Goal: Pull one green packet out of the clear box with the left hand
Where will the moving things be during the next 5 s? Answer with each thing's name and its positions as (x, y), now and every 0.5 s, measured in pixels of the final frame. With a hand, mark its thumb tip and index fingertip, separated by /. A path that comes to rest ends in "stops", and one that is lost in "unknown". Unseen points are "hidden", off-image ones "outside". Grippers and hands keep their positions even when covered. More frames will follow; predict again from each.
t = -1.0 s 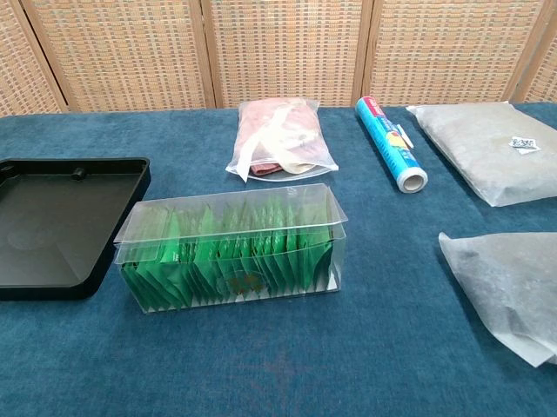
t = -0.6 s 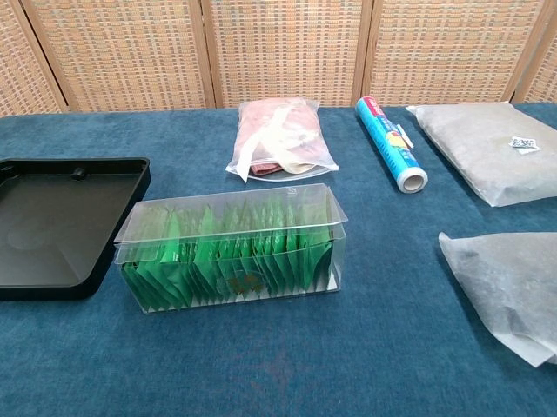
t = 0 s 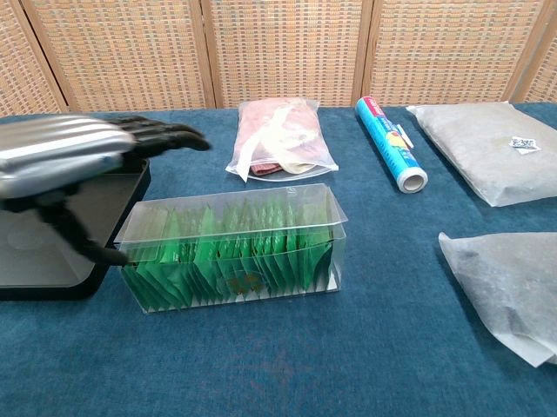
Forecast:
clear plastic box with hinged lid: (231, 247) (231, 247) (230, 242) (225, 238) (225, 226) (225, 217) (226, 219) (227, 228) stops
left robot hand: (126, 259)/(209, 147) (204, 252)/(277, 145) (213, 221)/(267, 132) (198, 195)/(243, 114) (188, 166)/(224, 95) (180, 138)/(207, 78) (180, 143)/(204, 92) (171, 153)/(196, 109) (145, 192)/(172, 169) (138, 207)/(165, 192) (143, 211)/(169, 198)

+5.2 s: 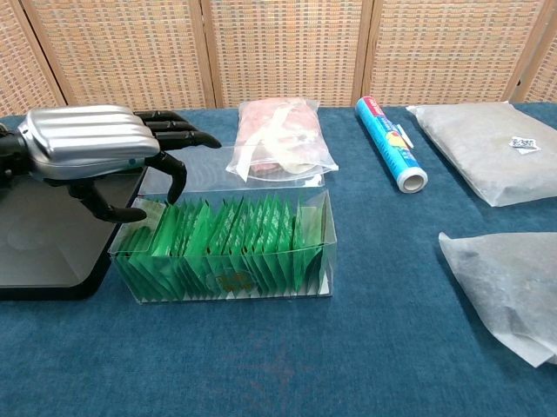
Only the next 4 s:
green packet: (171, 249) (171, 250) (169, 250) (167, 251) (171, 245) (158, 200) (100, 121) (2, 189) (12, 233)
left robot hand: (144, 215)/(171, 202) (151, 218)/(173, 205) (154, 214)/(167, 204) (156, 212)/(164, 205) (165, 202)/(171, 200) (151, 154)/(157, 150) (96, 56)/(101, 53) outside outside

